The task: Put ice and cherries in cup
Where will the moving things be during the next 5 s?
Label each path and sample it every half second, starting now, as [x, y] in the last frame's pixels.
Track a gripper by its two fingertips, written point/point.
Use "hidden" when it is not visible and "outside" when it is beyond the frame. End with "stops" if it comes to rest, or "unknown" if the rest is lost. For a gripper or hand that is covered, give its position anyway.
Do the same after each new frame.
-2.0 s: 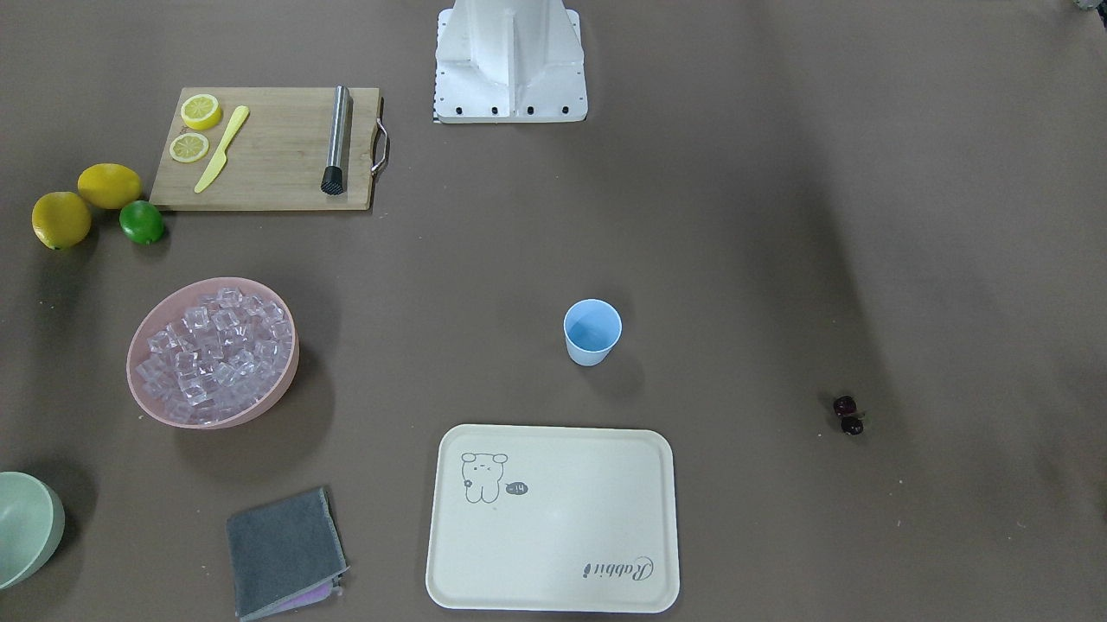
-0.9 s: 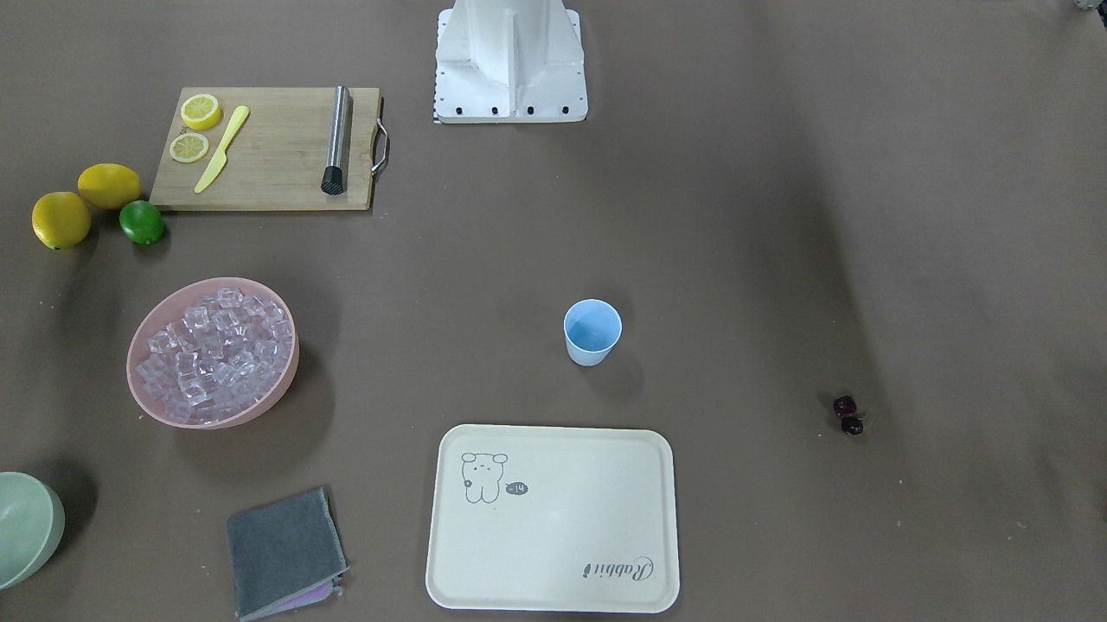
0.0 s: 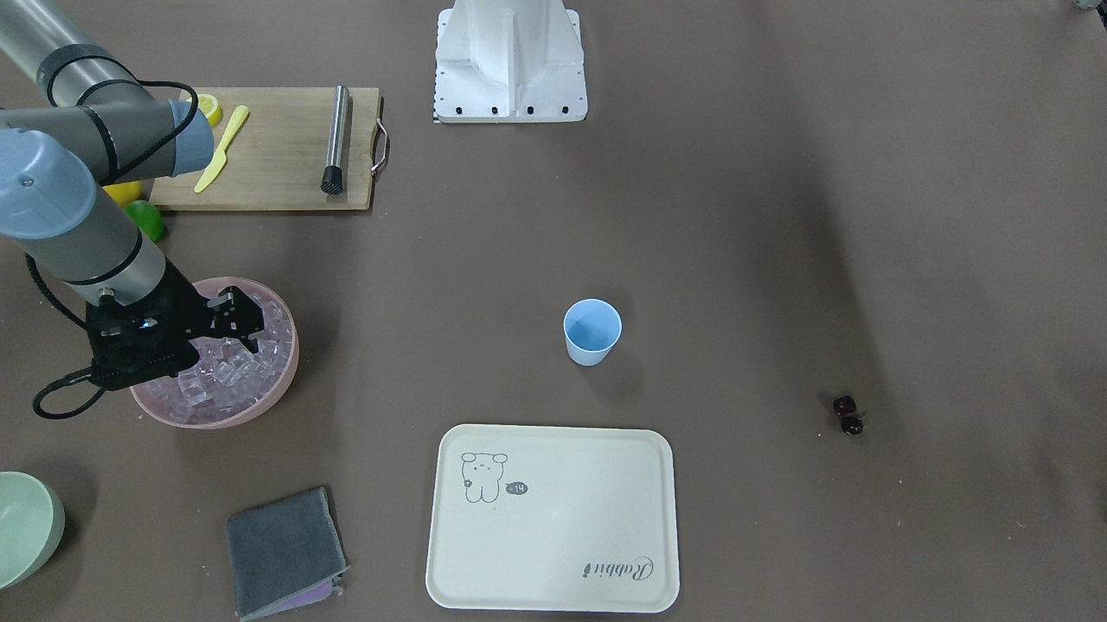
robot's left gripper: outside outside outside outside outside outside/[1099, 323] outside/[1100, 328] outside/[1083, 332] stops
robot's right gripper: [252, 350]/[179, 372] [265, 326]/[193, 346] [255, 326]/[183, 343] [227, 325]/[154, 339] [234, 316]/[160, 328] [235, 312]/[171, 322] [224, 308]/[166, 317] [221, 310]/[172, 317] [212, 314]/[187, 318] [208, 316]/[191, 318] [204, 319]/[197, 320]

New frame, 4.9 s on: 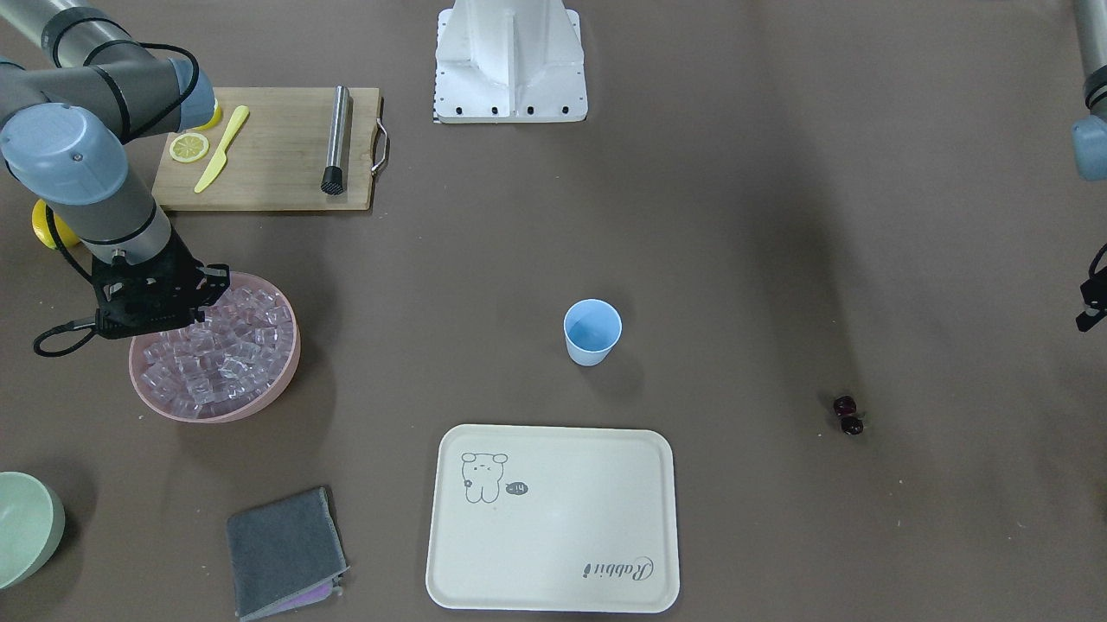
clear ice cube: [201, 342] hidden hidden hidden hidden hidden hidden [196, 350] [191, 346] [193, 342] [286, 348]
robot's right gripper: [203, 318]/[194, 319] [225, 325]/[178, 333] [234, 328]/[162, 339] [232, 331]/[164, 340] [226, 334]/[163, 342] [221, 336]/[172, 343] [208, 340]/[189, 342] [208, 339]/[190, 342] [205, 338]/[187, 341] [201, 327]/[182, 329] [244, 321]/[224, 323]

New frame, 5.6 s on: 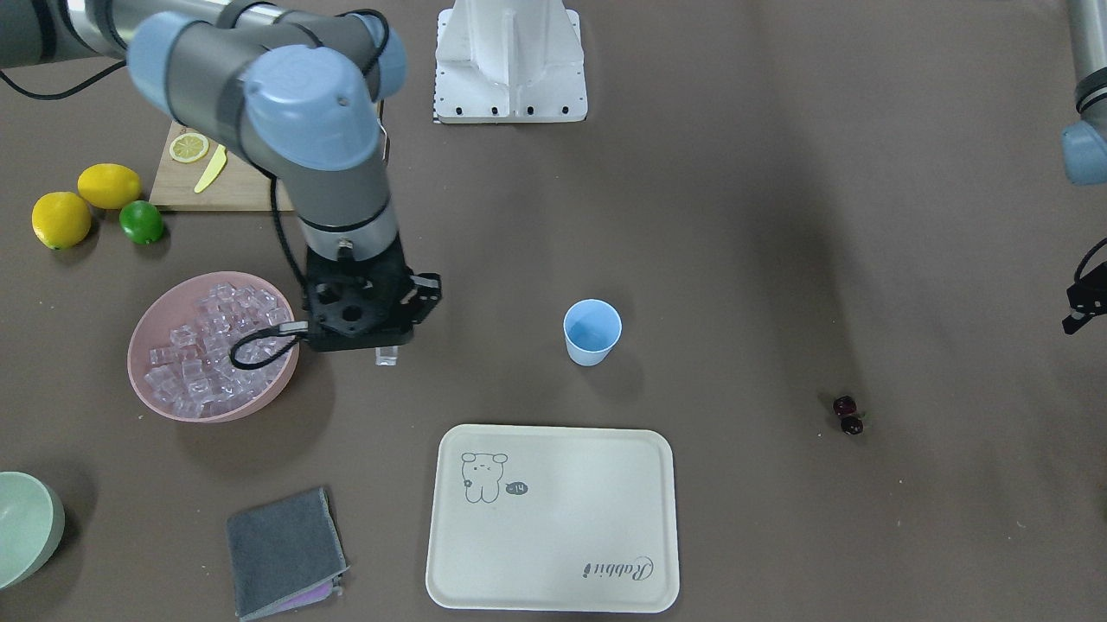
clear ice cube: [387, 354] [495, 350] [572, 338] [589, 321] [587, 327] [584, 333] stops
robot's right gripper: [393, 340]/[374, 341] [547, 353]/[529, 355] [586, 326]/[569, 327] [597, 315]/[580, 316] [601, 323]/[585, 325] [600, 329]/[582, 331] [621, 327]/[564, 333] [482, 333]/[399, 342] [260, 301]/[177, 320] [237, 307]/[165, 328] [241, 304]/[171, 324]

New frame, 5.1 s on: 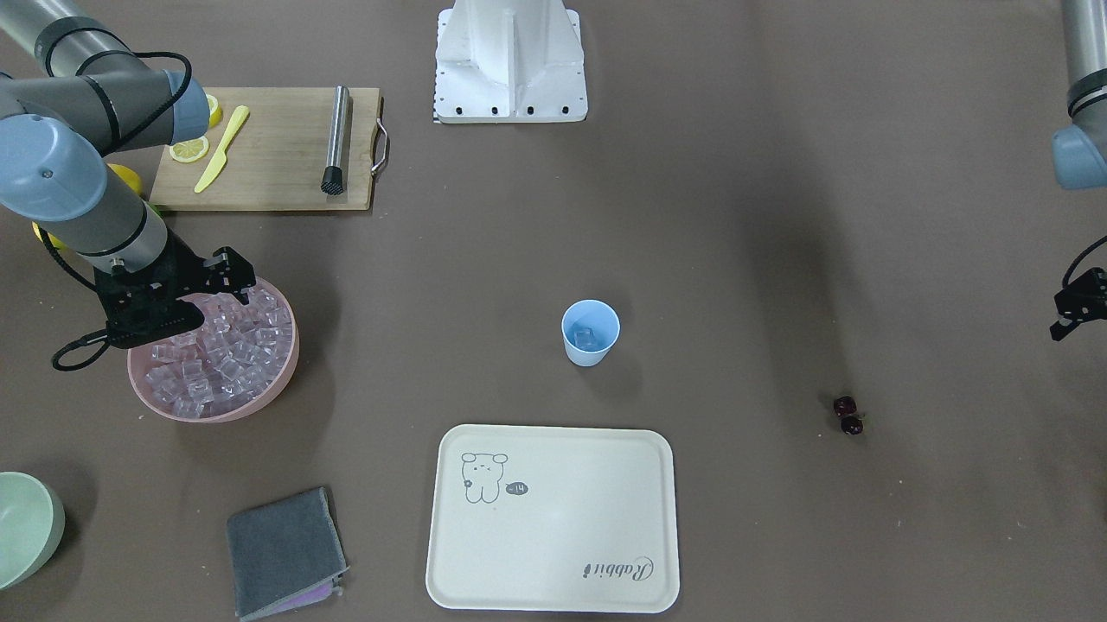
clear ice cube: [223, 299] [223, 299] [223, 299] [224, 299] [224, 299] [227, 300] [235, 298] [273, 293] [387, 299] hidden hidden
robot's left gripper: outside/[1053, 340] outside/[1053, 341] outside/[1053, 343] outside/[1052, 343] outside/[1052, 343] outside/[1052, 343] outside/[1052, 343] outside/[1041, 344] [1029, 374]/[964, 355] [958, 391]/[894, 370] [930, 395]/[866, 375]
robot's right gripper: [244, 301]/[175, 320] [246, 290]/[184, 308] [246, 288]/[199, 302] [241, 290]/[206, 302] [239, 293]/[208, 302] [237, 296]/[217, 302] [241, 294]/[220, 301] [287, 289]/[264, 295] [431, 316]/[405, 319] [552, 353]/[528, 355] [599, 336]/[578, 339]

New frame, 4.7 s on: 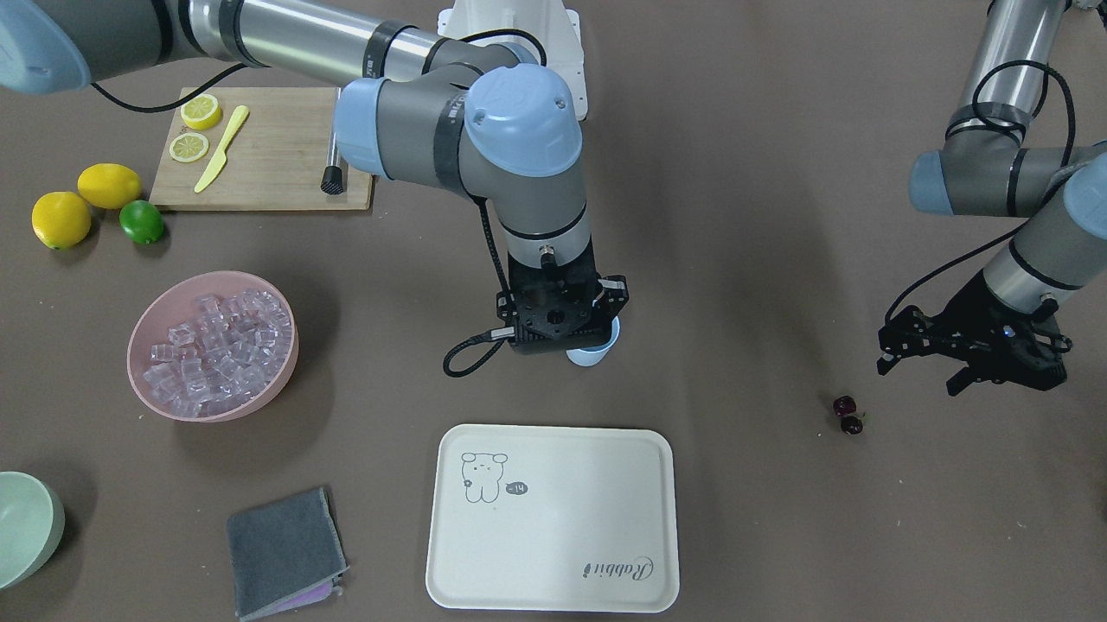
pair of dark cherries: [848, 415] [848, 415] [848, 415] [848, 415] [848, 415] [848, 415] [849, 417] [852, 422] [798, 405] [719, 377] [640, 350]
robot's left gripper: [943, 393]/[879, 373] [926, 395]/[862, 375] [917, 398]/[855, 378] [896, 414]/[834, 394] [878, 423]/[817, 406] [877, 422]/[820, 407] [868, 422]/[831, 413] [858, 422]/[844, 419] [862, 427]/[851, 425] [812, 409]/[801, 407] [665, 352]/[654, 349]
robot's right gripper: [581, 347]/[559, 350] [607, 335]/[587, 339] [607, 333]/[587, 336] [613, 311]/[549, 321] [397, 266]/[309, 281] [66, 266]/outside outside outside outside outside outside

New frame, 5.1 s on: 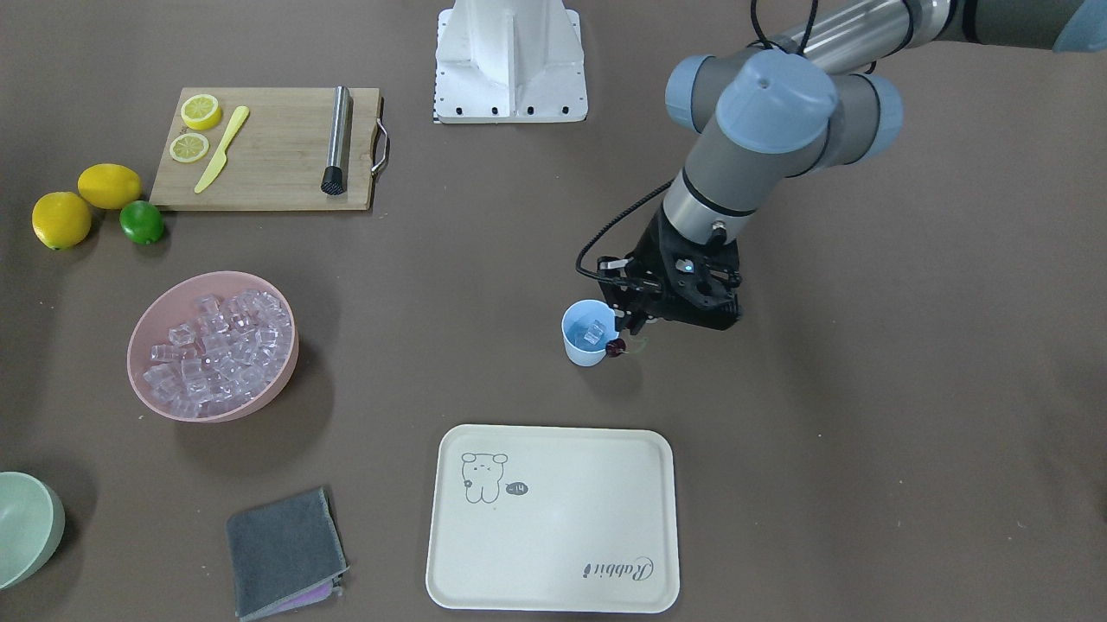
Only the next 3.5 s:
pair of dark cherries: [617, 342] [589, 325] [580, 332] stops
robot's left gripper: [628, 332]/[617, 330] [592, 313]/[582, 311] [599, 312]/[577, 308] [689, 341]/[623, 326] [994, 396]/[917, 377] outside/[1105, 337] outside outside

